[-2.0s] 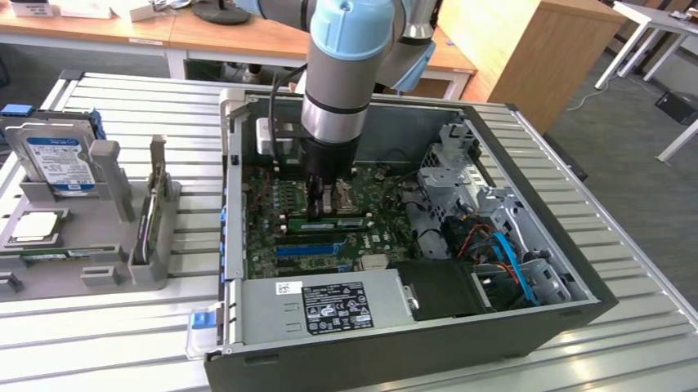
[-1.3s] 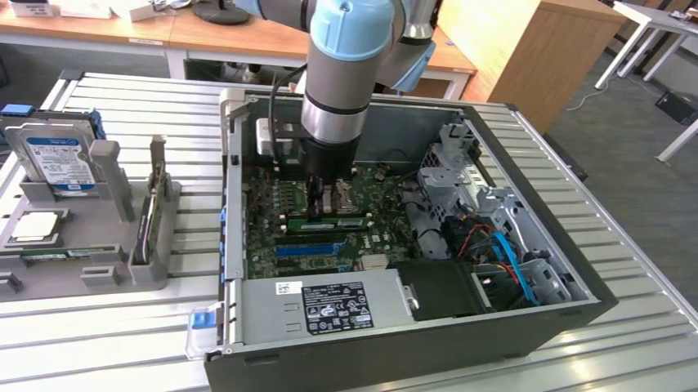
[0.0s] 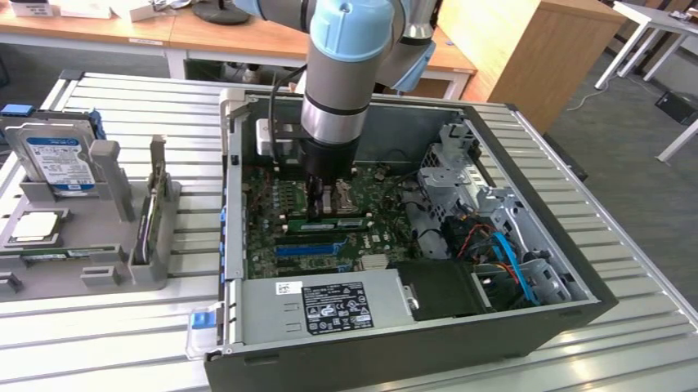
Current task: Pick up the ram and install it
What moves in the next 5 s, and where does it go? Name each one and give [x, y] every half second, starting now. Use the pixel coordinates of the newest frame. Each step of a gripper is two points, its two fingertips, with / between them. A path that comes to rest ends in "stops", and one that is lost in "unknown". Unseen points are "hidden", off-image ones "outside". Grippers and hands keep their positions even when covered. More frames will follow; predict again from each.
gripper: [314, 222]/[315, 218] [314, 222]/[315, 218] [314, 222]/[315, 218] [314, 222]/[315, 218] [314, 221]/[316, 217] [315, 220]/[316, 215] [315, 218]/[316, 214] [316, 214]/[317, 209] [316, 210]/[318, 206] stops

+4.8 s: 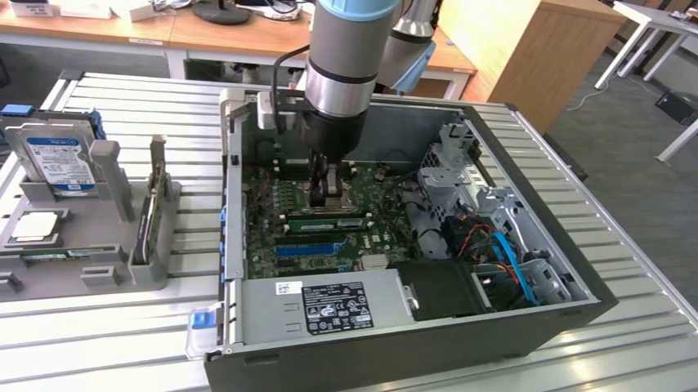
gripper: [317, 207]/[318, 203] [318, 207]/[319, 203] [320, 207]/[322, 203] [324, 207]/[325, 203] [329, 206]/[330, 202] [335, 206]/[336, 202] [339, 206]/[340, 201] [342, 206]/[343, 201] stops

